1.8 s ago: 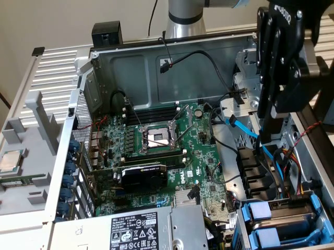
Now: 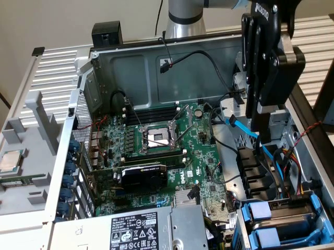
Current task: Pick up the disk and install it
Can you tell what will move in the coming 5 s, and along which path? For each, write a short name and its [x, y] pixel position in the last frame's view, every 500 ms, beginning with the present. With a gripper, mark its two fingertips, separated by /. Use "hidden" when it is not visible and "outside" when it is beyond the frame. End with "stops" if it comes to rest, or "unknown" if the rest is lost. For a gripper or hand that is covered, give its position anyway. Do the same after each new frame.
black two-finger gripper: [260, 131]/[252, 120] [260, 133]/[252, 121] [261, 134]/[252, 123] [261, 136]/[253, 124] [261, 137]/[253, 126] [263, 139]/[254, 128] [264, 140]/[255, 129] [264, 139]/[254, 129] stops

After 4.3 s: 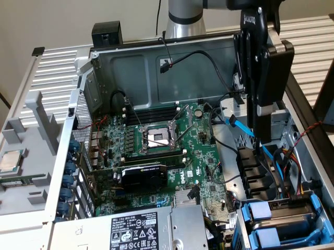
black two-finger gripper: [263, 136]/[253, 127] [263, 137]/[252, 127] [262, 138]/[252, 128] [262, 139]/[252, 129] [262, 139]/[252, 130] [261, 139]/[252, 130] [261, 139]/[252, 131] [261, 139]/[253, 131] [261, 140]/[253, 132] [261, 142]/[253, 134] [261, 143]/[254, 136]

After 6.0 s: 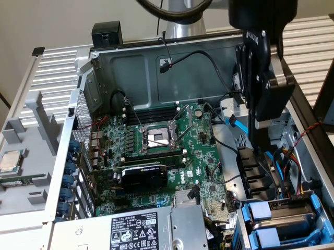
black two-finger gripper: [260, 147]/[253, 140] [264, 147]/[256, 140] [264, 148]/[257, 142] [264, 150]/[256, 144] [267, 160]/[260, 154] [271, 163]/[263, 156] [274, 169]/[266, 163] [277, 178]/[269, 171] [279, 184]/[271, 178] [281, 187]/[273, 181] [282, 188]/[274, 182]

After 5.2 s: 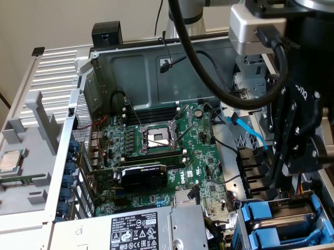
black two-finger gripper: [283, 189]/[275, 182] [283, 191]/[275, 185] [283, 193]/[276, 187] [283, 195]/[275, 189] [282, 197]/[275, 191] [284, 197]/[276, 191] [285, 198]/[276, 192] [285, 199]/[277, 193] stops

